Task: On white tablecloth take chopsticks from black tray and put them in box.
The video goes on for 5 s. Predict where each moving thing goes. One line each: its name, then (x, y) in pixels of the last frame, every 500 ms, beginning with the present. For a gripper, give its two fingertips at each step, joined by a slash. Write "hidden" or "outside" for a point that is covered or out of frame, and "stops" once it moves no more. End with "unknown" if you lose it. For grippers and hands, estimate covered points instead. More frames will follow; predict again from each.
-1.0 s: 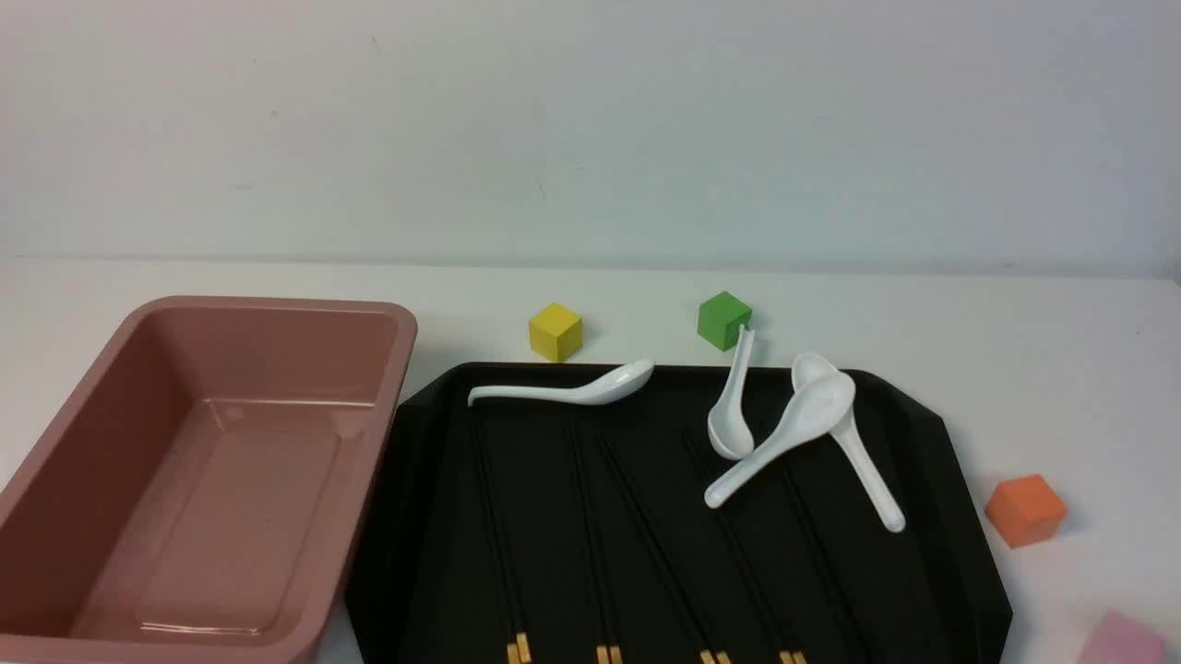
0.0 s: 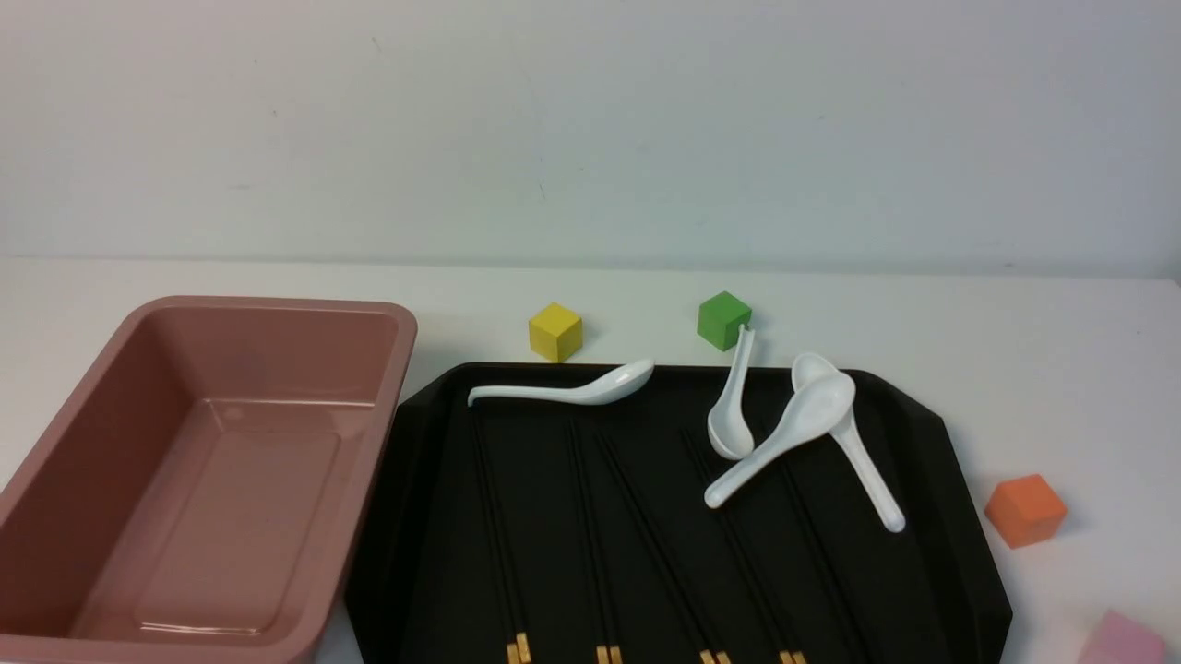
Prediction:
black chopstick with gold band: (495, 548) (495, 548) (495, 548) (495, 548) (495, 548) (495, 548) (495, 548) (512, 550) (423, 517) (264, 459) (174, 457)
black chopstick with gold band: (502, 542) (502, 542) (502, 542) (502, 542) (502, 542) (502, 542) (502, 542) (520, 546) (432, 514) (273, 458) (194, 457)
robot's left gripper: outside outside outside (61, 516)/(59, 507) (275, 649)/(275, 649) (449, 638)/(484, 626) (486, 626)/(534, 606) (500, 630)/(518, 624) (523, 491)/(545, 484) (177, 447)/(203, 447) (158, 518)/(180, 516)

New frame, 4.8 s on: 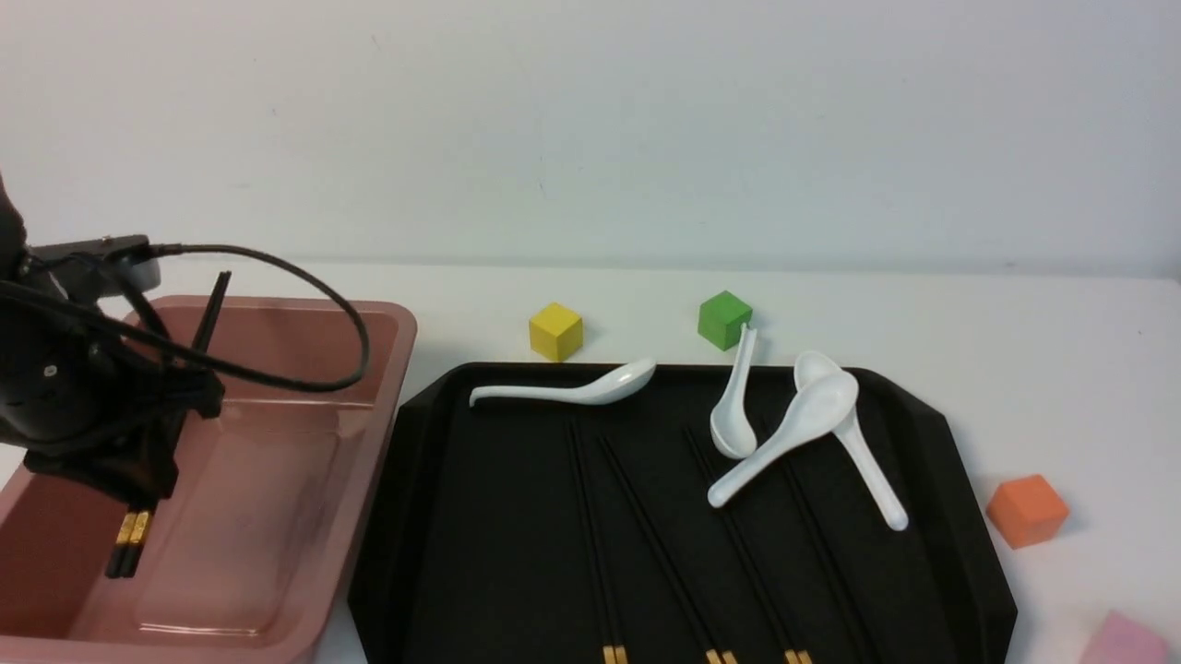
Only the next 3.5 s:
black chopstick with gold band: (168, 424) (183, 507) (193, 524) stops
black chopstick with gold band: (177, 424) (219, 506) (227, 522) stops
robot's left gripper: (146, 487)/(169, 485) (132, 541)/(185, 533) (101, 529)/(101, 529) (141, 616)/(141, 616) (62, 574)/(62, 574) outside outside outside

